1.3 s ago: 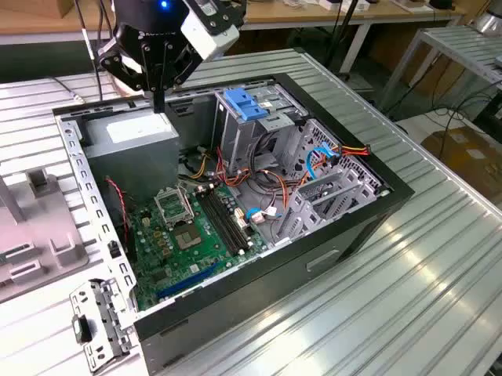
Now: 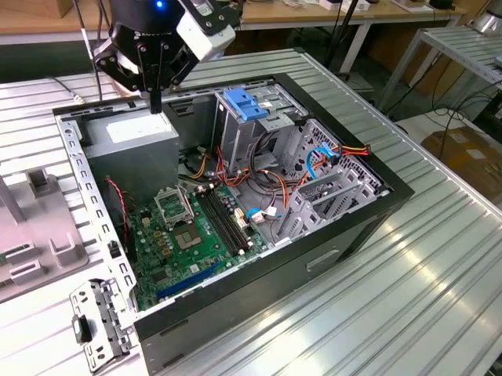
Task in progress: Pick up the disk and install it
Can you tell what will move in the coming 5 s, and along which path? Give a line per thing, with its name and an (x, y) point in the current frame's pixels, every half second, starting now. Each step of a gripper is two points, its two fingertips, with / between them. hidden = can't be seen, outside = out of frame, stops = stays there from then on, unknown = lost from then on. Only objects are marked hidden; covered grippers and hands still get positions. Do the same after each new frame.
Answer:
gripper: (156, 113)/(156, 113) (152, 113)/(152, 114) (149, 114)/(149, 114) (145, 115)/(144, 115) (141, 116)/(141, 116) (136, 117)/(136, 117) (132, 118)/(131, 118) (127, 119)/(126, 119) (122, 120)/(122, 120) (117, 121)/(117, 121) (112, 122)/(111, 122)

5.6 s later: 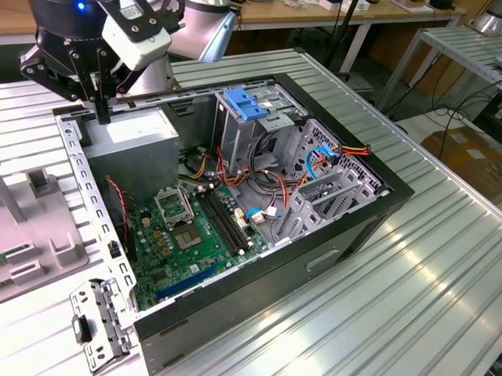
gripper: (106, 123)/(105, 123) (101, 124)/(100, 124) (96, 125)/(95, 126) (90, 127)/(90, 127) (82, 128)/(82, 129) (77, 130)/(76, 130) (72, 131)/(72, 131) (67, 132)/(67, 132) (62, 133)/(62, 133) (57, 134)/(56, 134) (49, 136)/(48, 136)

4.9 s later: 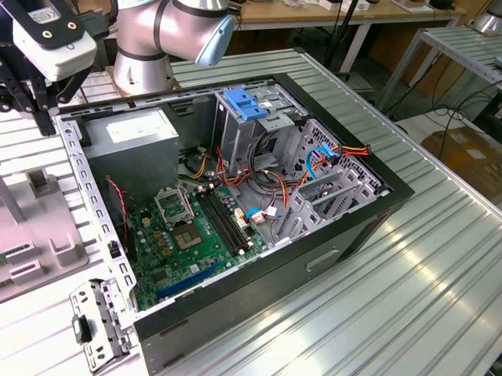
gripper: (50, 135)/(49, 135) (44, 137)/(44, 137) (38, 138)/(38, 138) (31, 140)/(30, 140) (25, 141)/(24, 141) (19, 142)/(19, 142) (14, 143)/(14, 143) (8, 144)/(7, 145) (2, 146)/(2, 146) outside outside

